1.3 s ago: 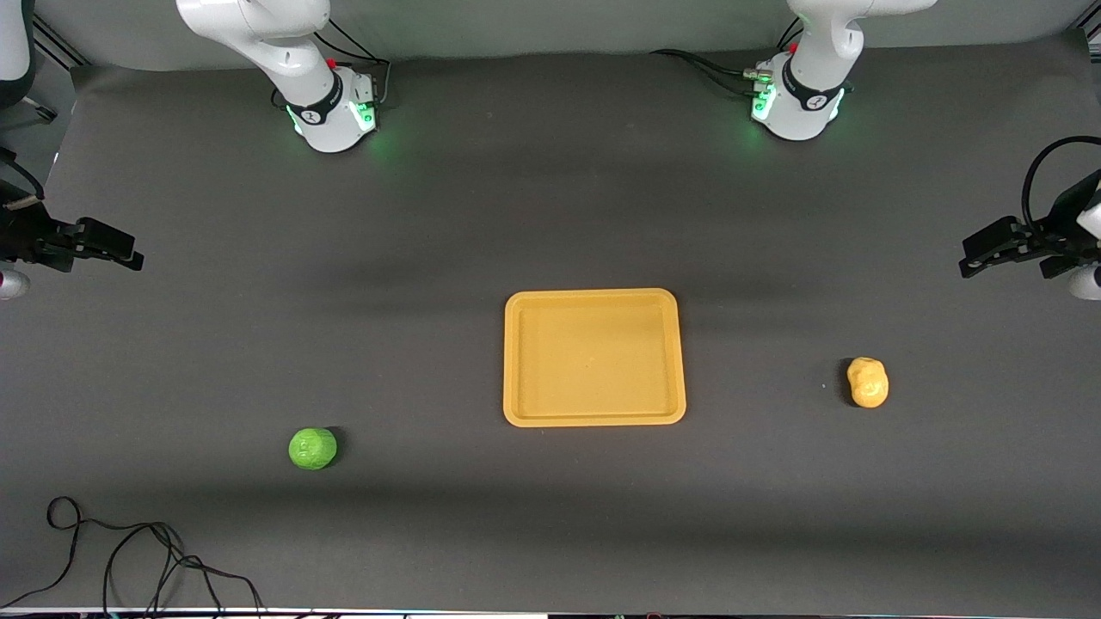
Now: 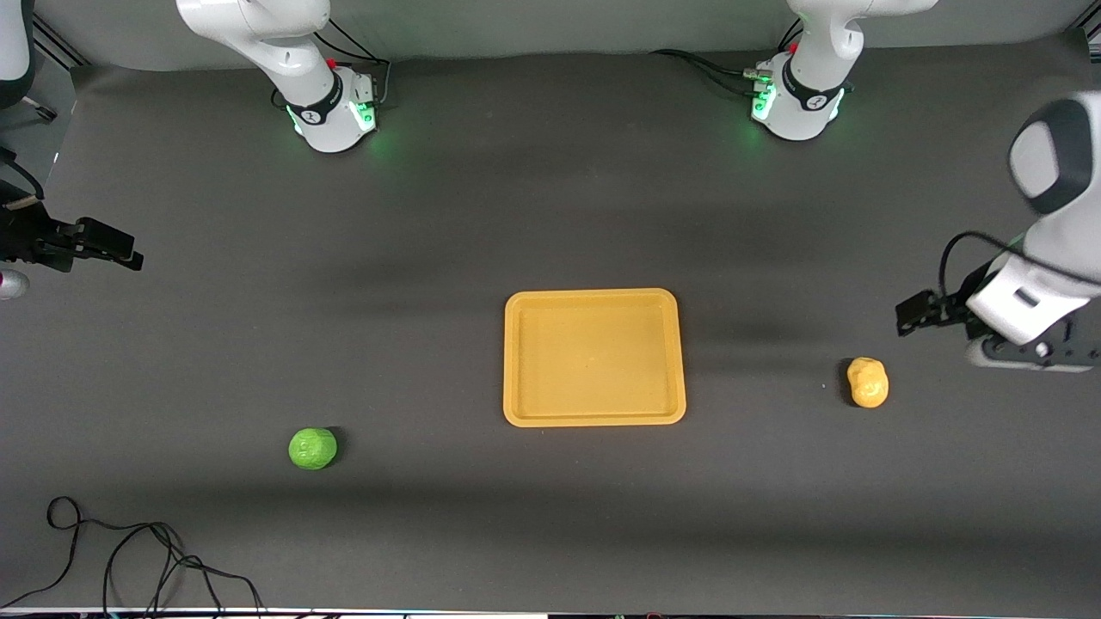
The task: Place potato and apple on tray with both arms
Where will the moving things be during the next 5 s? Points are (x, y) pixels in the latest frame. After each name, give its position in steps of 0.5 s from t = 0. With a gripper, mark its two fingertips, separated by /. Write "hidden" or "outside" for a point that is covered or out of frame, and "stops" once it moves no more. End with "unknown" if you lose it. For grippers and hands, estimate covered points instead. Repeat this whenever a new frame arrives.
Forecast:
yellow potato: (867, 382) (867, 382) (872, 384) (877, 389) (872, 399) hidden hidden hidden hidden hidden (650, 356)
robot's left gripper: (903, 329)/(967, 332) (885, 371)/(943, 379) (852, 382)/(901, 390) (862, 384)/(894, 391) (841, 392)/(872, 396) (684, 367)/(714, 364) (629, 345)/(658, 340) (641, 354)/(670, 348) (639, 357)/(682, 348) (656, 371)/(704, 358) (762, 342)/(821, 329)
robot's right gripper: (74, 265)/(138, 264) (74, 265)/(138, 264) (74, 265)/(138, 264) (74, 265)/(138, 264) (79, 267)/(143, 265) (95, 281)/(160, 277) (155, 343)/(223, 333) (167, 386)/(234, 377) (216, 416)/(274, 409) (257, 447)/(307, 443) (282, 450)/(327, 447)

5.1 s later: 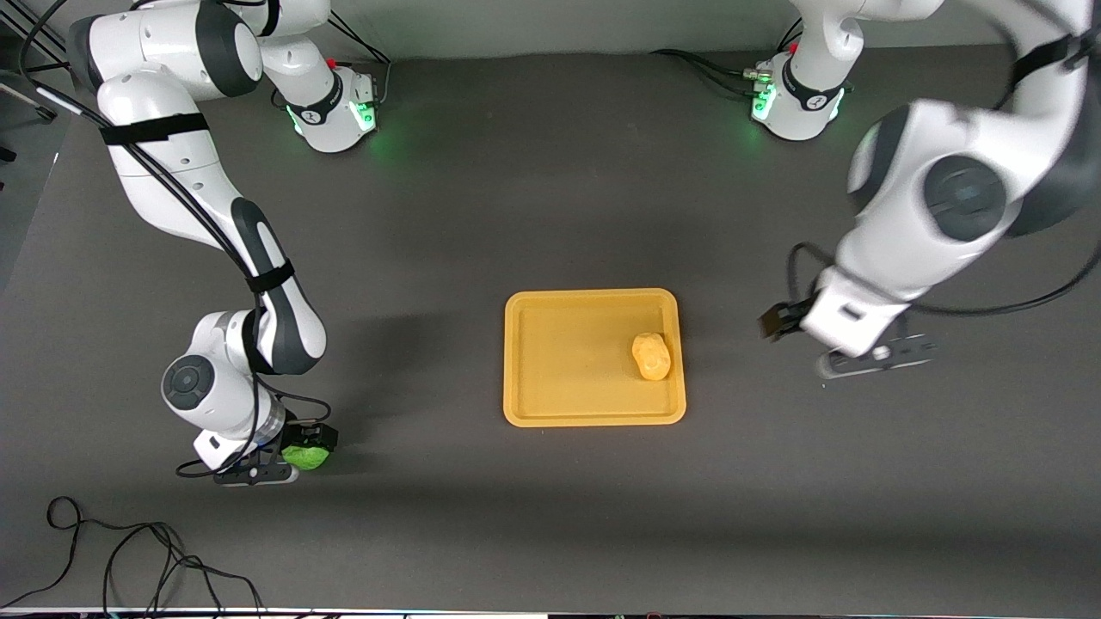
green apple: (306, 449) (300, 452) (344, 422) (409, 388) (534, 358) (577, 360) stops
robot's left gripper: (775, 335)/(836, 324) (881, 273)/(951, 273) (904, 264)/(972, 269) (926, 265)/(996, 268) (922, 264)/(991, 268) (922, 263)/(992, 268) (919, 262)/(988, 266) (916, 266)/(985, 271) (919, 272)/(988, 276) stops
robot's right gripper: (283, 449)/(328, 446) (286, 452)/(322, 449) (255, 429)/(297, 425) (397, 379)/(440, 383) (528, 353)/(568, 363) (556, 363)/(592, 369) (562, 361)/(598, 367) (551, 349)/(599, 358) (450, 311)/(511, 323) (255, 297)/(323, 301) (119, 270)/(185, 271)

